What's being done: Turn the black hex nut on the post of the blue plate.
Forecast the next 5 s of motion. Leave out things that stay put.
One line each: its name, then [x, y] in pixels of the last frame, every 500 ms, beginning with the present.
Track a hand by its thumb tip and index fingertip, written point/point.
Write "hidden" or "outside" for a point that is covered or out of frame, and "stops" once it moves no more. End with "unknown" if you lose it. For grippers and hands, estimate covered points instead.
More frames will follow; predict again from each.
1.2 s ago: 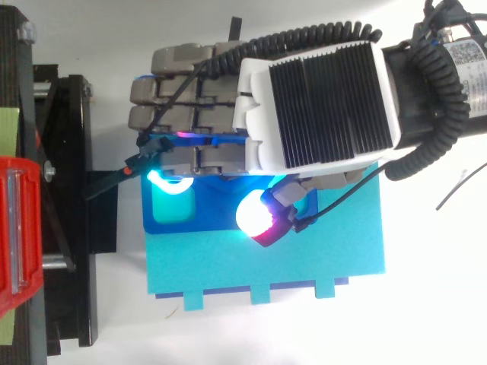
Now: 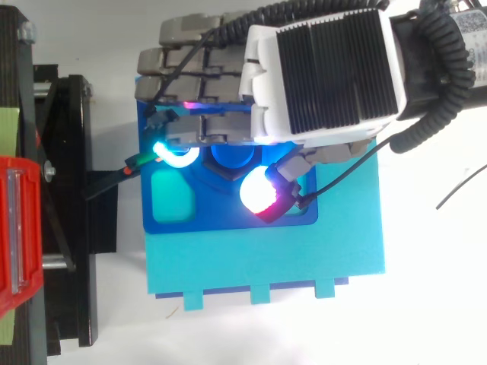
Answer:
five-fingered robot hand: [255, 187]/[182, 154] [257, 185]/[184, 154] [260, 182]/[186, 153] [260, 182]/[186, 152] [259, 182]/[186, 152] [259, 182]/[186, 152] [259, 182]/[186, 152] [259, 196]/[175, 161] [272, 223]/[176, 180] [350, 211]/[245, 154] [485, 163]/[363, 100]

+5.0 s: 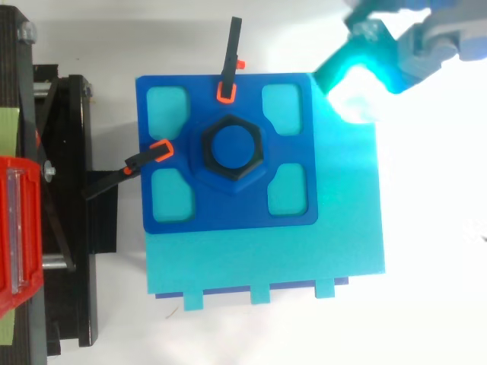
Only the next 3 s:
five-fingered robot hand: [485, 163]/[363, 100] [485, 156]/[404, 100] [485, 144]/[415, 87] [485, 106]/[481, 52] stops

